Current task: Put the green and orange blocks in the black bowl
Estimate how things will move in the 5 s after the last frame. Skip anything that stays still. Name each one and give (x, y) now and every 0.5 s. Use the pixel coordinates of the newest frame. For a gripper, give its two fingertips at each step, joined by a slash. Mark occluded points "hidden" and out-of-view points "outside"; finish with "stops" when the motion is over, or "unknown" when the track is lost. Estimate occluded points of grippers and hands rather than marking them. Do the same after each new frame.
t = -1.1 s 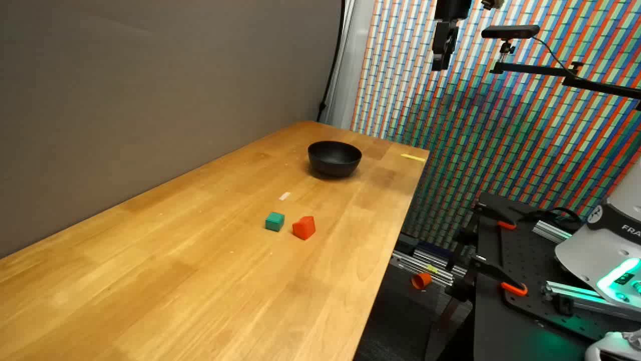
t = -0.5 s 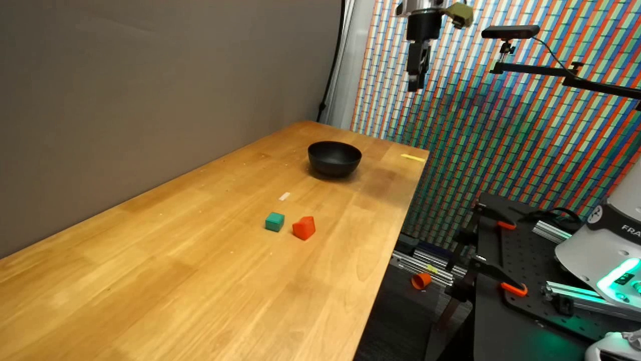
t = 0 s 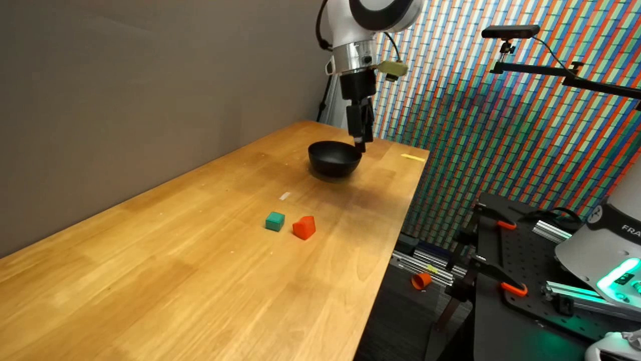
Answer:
orange block: (303, 228) (303, 228) (303, 228) (302, 227) (299, 224) (301, 220) (307, 200) (319, 145) (333, 141) (340, 163) (340, 163)
gripper: (369, 142)/(362, 152) (354, 180)/(345, 195) (342, 210)/(332, 231) (315, 221)/(298, 243) (306, 212)/(288, 233) (307, 214)/(294, 228) (307, 198)/(296, 210) (322, 131)/(310, 140) (337, 122)/(324, 133) (335, 134)/(316, 148) (316, 169)/(297, 182)

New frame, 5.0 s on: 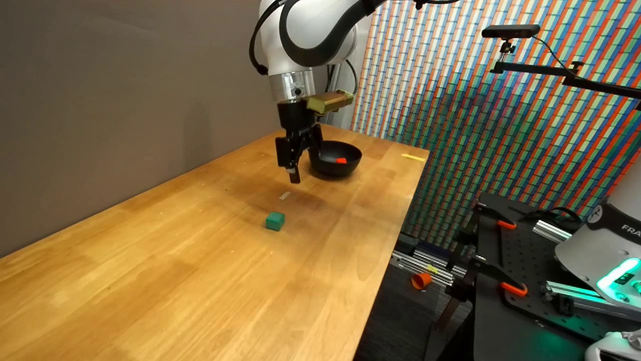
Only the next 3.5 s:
green block: (274, 222) (274, 222) (275, 219) (276, 217) (276, 215) (296, 196) (315, 178) (334, 160)
gripper: (316, 169)/(297, 182) (306, 200)/(291, 216) (293, 215)/(279, 234) (280, 215)/(269, 233) (279, 212)/(274, 220) (295, 157)/(289, 164) (331, 134)/(324, 139) (358, 130)/(342, 140)

